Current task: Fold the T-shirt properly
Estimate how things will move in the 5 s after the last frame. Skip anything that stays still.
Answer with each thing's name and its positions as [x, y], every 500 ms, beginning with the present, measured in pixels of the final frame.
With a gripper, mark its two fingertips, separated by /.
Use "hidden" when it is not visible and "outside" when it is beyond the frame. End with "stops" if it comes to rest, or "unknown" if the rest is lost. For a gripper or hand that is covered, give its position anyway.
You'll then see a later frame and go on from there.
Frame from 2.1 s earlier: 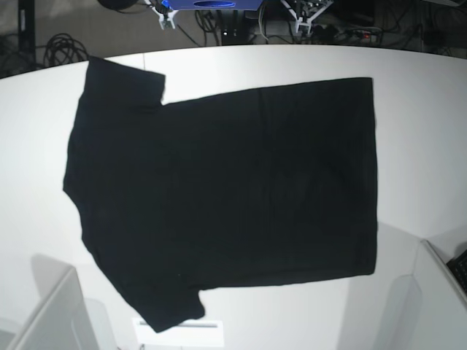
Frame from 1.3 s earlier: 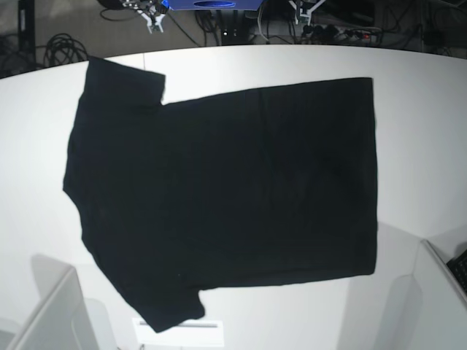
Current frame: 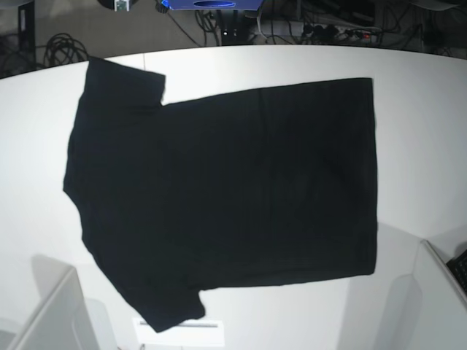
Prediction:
robot's left gripper: outside outside [340, 5]/[340, 5] [343, 42]/[343, 42] [386, 69]/[365, 68] [392, 81]/[373, 84] [400, 81]/[380, 85] [400, 83]/[380, 86] [399, 82]/[380, 85] [384, 88]/[366, 92] [372, 95]/[358, 100]
robot's right gripper: outside outside [67, 17]/[67, 17] [29, 77]/[29, 77] [60, 114]/[33, 109] [68, 109]/[44, 101] [81, 111]/[58, 104] [106, 111]/[84, 106] [101, 106]/[100, 106] stops

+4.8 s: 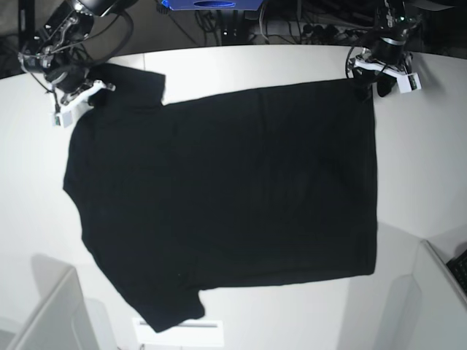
black T-shirt: [218, 189] [217, 184] [216, 164] [214, 149] [213, 156] [214, 166] [225, 173] [227, 179] [227, 182] [227, 185] [227, 188]
robot's left gripper: [378, 94]/[360, 100] [364, 98]/[363, 99] [383, 91]/[382, 91] [372, 81]/[371, 81] [374, 96]/[373, 96] [374, 111]/[373, 111] [405, 115]/[404, 115] [400, 130]/[399, 130] [397, 145]/[396, 145] [393, 156]/[392, 156] [393, 166]/[392, 166]
robot's right gripper: [101, 106]/[100, 106] [98, 106]/[97, 106] [92, 79]/[91, 79] [87, 76]/[87, 76] [79, 95]/[79, 95] [69, 124]/[68, 124] [92, 120]/[91, 120] [115, 150]/[114, 150] [122, 162]/[122, 162] [127, 188]/[126, 188] [118, 191]/[118, 191]

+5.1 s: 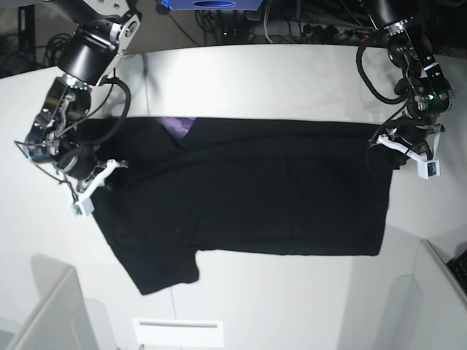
robot's left gripper: [392, 166]/[392, 166] [393, 167]/[392, 168] [442, 158]/[416, 169] [425, 110]/[401, 118] [418, 100]/[395, 109] [416, 108]/[395, 119] [404, 116]/[390, 123] [408, 129]/[408, 129] [393, 146]/[393, 146] [408, 137]/[408, 137] [387, 147]/[387, 147]
robot's right gripper: [117, 191]/[117, 191] [118, 191]/[117, 191] [73, 182]/[63, 177] [80, 134]/[67, 121] [83, 134]/[75, 120] [80, 141]/[73, 127] [83, 138]/[75, 124] stops

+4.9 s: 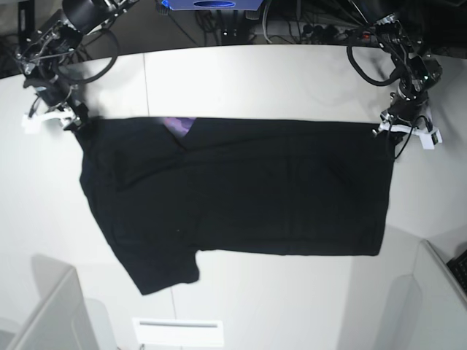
black T-shirt: [227, 189] [227, 189] [227, 189] [227, 189] [227, 189] [227, 189] [227, 189] [227, 189] [227, 185] [226, 184] [226, 173]
robot's left gripper: [390, 147]/[390, 147] [380, 161]/[379, 161] [372, 179]/[371, 179] [378, 179]/[378, 179] [398, 159]/[398, 160] [413, 118]/[402, 128] [397, 133]/[383, 149] [386, 144]/[379, 150] [381, 143]/[380, 143] [385, 134]/[384, 135] [397, 148]/[396, 149]
robot's right gripper: [84, 138]/[76, 124] [83, 139]/[76, 125] [84, 141]/[76, 127] [84, 141]/[76, 127] [84, 140]/[76, 127] [84, 140]/[76, 127] [84, 141]/[76, 127] [84, 141]/[76, 127] [80, 134]/[79, 133] [73, 132]/[72, 131] [57, 148]/[56, 146]

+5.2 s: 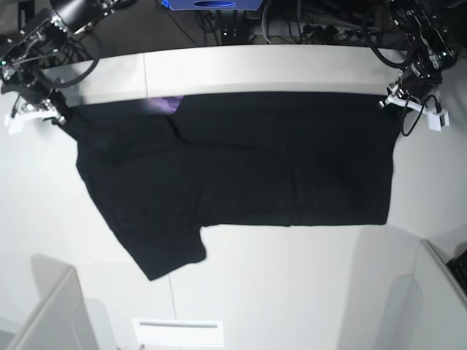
black T-shirt: [226, 165] [227, 148] [227, 135] [227, 133] stops
robot's left gripper: [393, 120]/[391, 121] [390, 96]/[389, 97] [389, 85]/[388, 86] [391, 84]/[390, 85] [391, 81]/[389, 81] [434, 67]/[418, 80] [448, 106]/[431, 118] [425, 120]/[421, 122] [423, 120]/[423, 120] [423, 120]/[423, 120] [423, 124]/[423, 125]
robot's right gripper: [61, 126]/[60, 125] [64, 104]/[63, 102] [61, 88]/[61, 87] [62, 84]/[61, 83] [62, 83]/[62, 82] [54, 84]/[44, 68] [81, 155]/[65, 145] [99, 221]/[83, 212] [122, 234]/[104, 227] [125, 229]/[106, 224] [131, 225]/[115, 222]

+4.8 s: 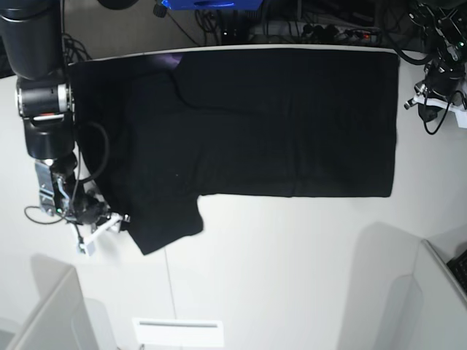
robot's left gripper: [423, 122]/[423, 122] [424, 129]/[424, 129] [441, 137]/[420, 155] [418, 174]/[389, 186] [396, 197]/[367, 208] [388, 196]/[376, 201] [381, 193]/[380, 193] [389, 202]/[388, 202] [384, 194]/[383, 195] [377, 178]/[376, 178] [392, 156]/[391, 156]
robot's right gripper: [126, 228]/[107, 223] [130, 224]/[117, 222] [125, 221]/[125, 221] [125, 221]/[125, 221] [125, 221]/[125, 221] [125, 221]/[124, 221] [125, 223]/[124, 223] [116, 233]/[115, 233] [116, 224]/[115, 223] [112, 217]/[112, 217] [108, 205]/[107, 205]

